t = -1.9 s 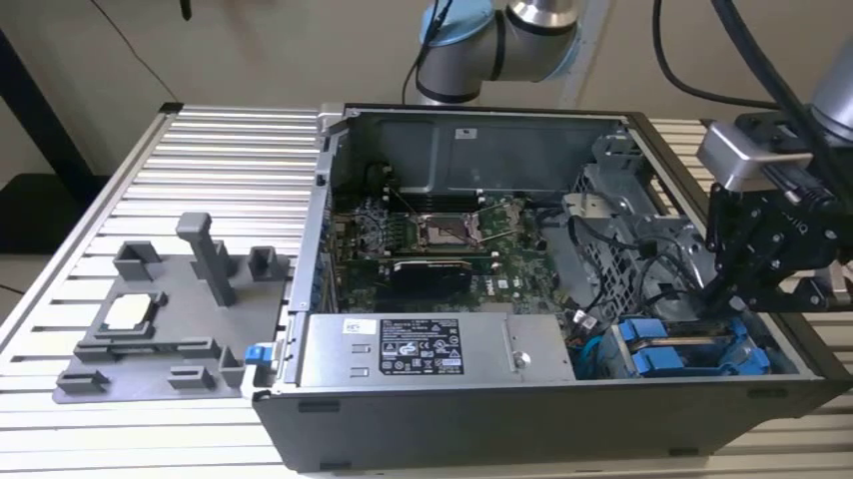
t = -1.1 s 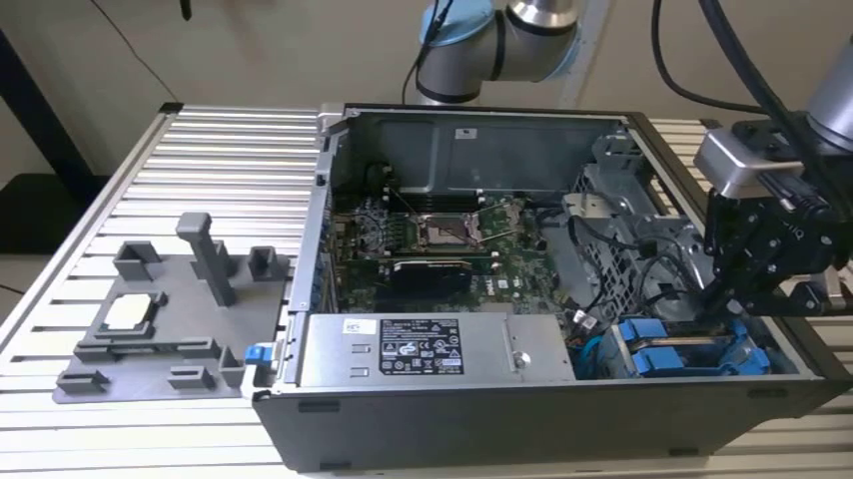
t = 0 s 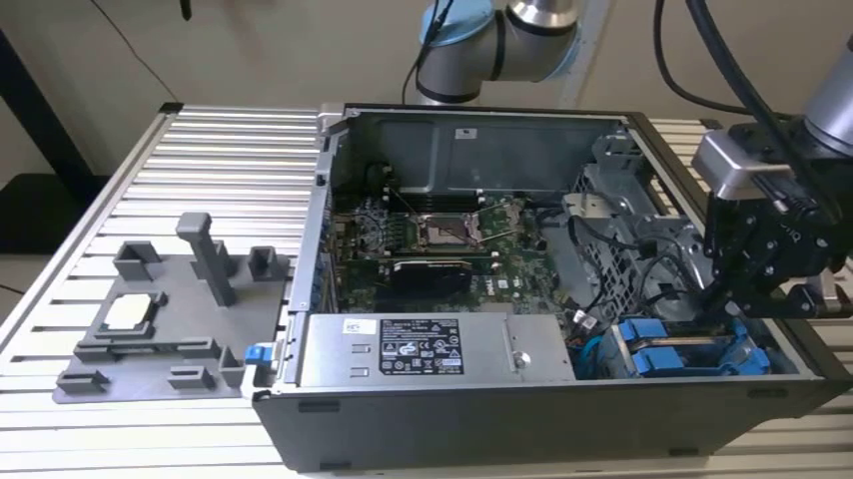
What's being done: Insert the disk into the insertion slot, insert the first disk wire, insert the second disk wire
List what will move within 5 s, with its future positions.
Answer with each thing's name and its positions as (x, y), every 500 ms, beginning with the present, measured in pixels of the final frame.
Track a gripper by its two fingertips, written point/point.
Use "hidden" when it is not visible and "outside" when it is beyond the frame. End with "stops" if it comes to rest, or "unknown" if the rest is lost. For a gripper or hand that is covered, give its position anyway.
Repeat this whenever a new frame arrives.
gripper: (709, 310)/(715, 319) (709, 311)/(715, 320) (709, 312)/(715, 321) (708, 314)/(714, 323) (706, 317)/(711, 326) (705, 317)/(711, 326) (704, 317)/(710, 327) (709, 308)/(719, 324) (721, 293)/(732, 310) (736, 277)/(748, 294) (749, 264)/(762, 280)

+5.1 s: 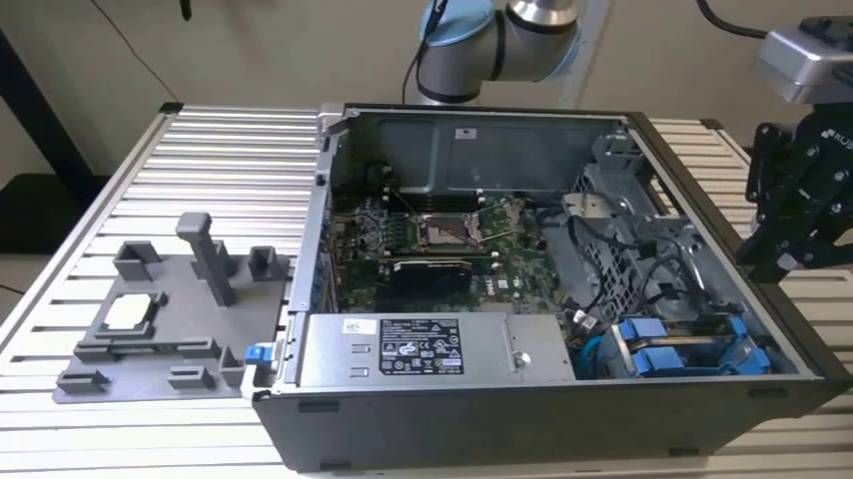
gripper: (749, 264)/(762, 280) (748, 262)/(761, 279) (737, 248)/(749, 264) (723, 231)/(734, 245) (711, 226)/(721, 240) (690, 226)/(700, 240) (668, 227)/(677, 241) (654, 231)/(663, 245) (652, 237)/(662, 250) stops

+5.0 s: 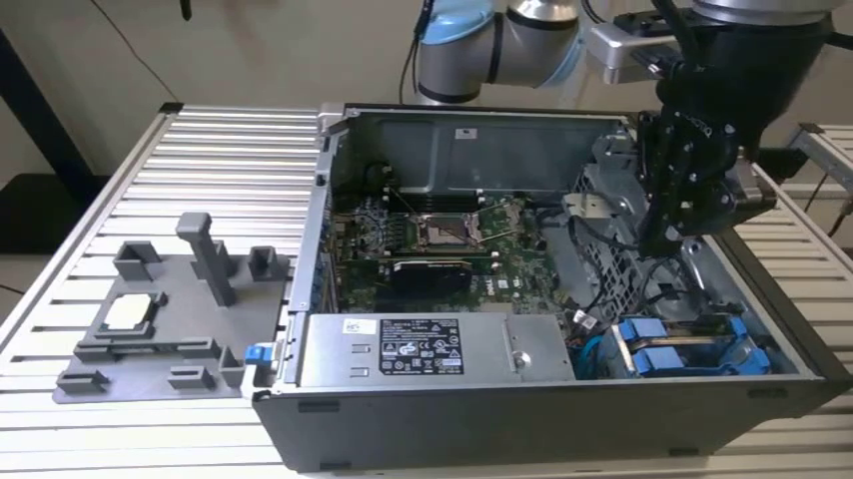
gripper: (650, 243)/(660, 256) (639, 238)/(648, 250) (632, 238)/(642, 250) (631, 236)/(641, 249) (631, 234)/(640, 247) (629, 231)/(638, 243) (627, 236)/(637, 248) (629, 242)/(639, 253) (630, 246)/(640, 258) stops

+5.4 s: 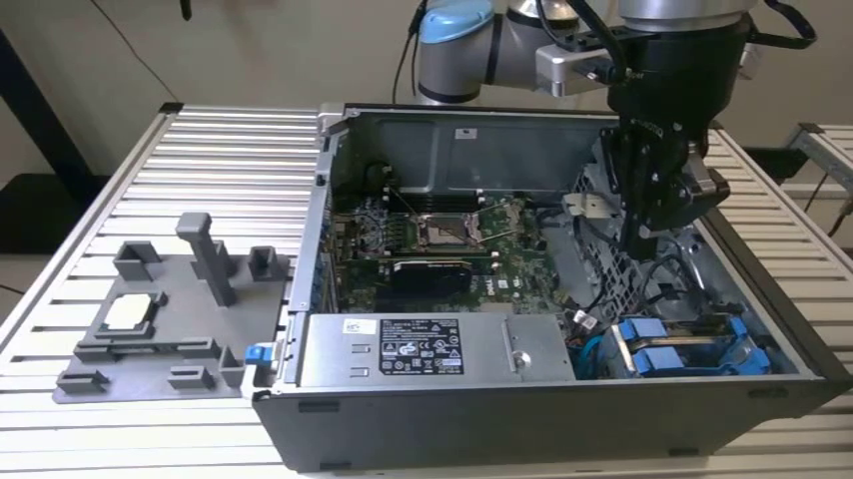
black disk cable with connector: (610, 239) (613, 241) (616, 243) (622, 247) (631, 251) (644, 258) (645, 258) (644, 256) stops
gripper: (634, 252)/(638, 257) (634, 252)/(638, 256) (641, 258)/(645, 263) (656, 270)/(660, 275) (672, 285)/(677, 290) (689, 302)/(694, 307) (705, 321)/(711, 327) (708, 325)/(714, 331) (699, 313)/(704, 319) (687, 298)/(692, 304) (679, 284)/(683, 290)

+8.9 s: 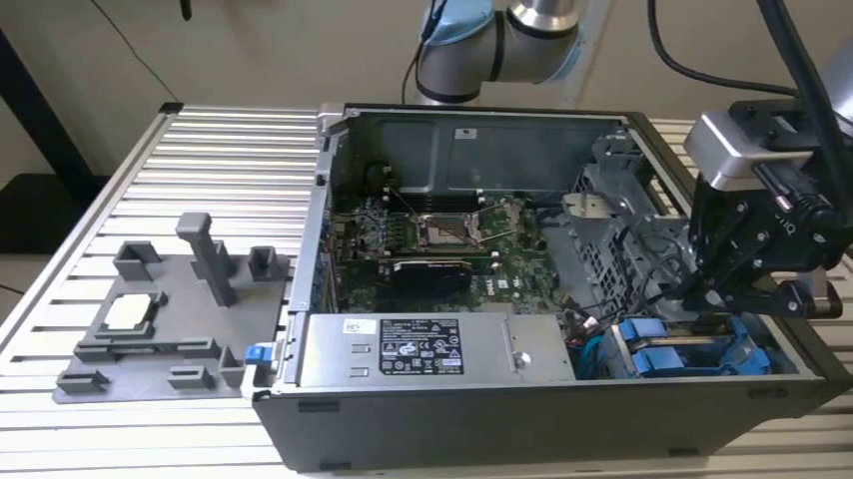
gripper: (689, 300)/(693, 306) (686, 302)/(690, 308) (686, 304)/(689, 310) (689, 307)/(692, 313) (687, 310)/(690, 316) (685, 313)/(688, 320) (684, 314)/(686, 321) stops

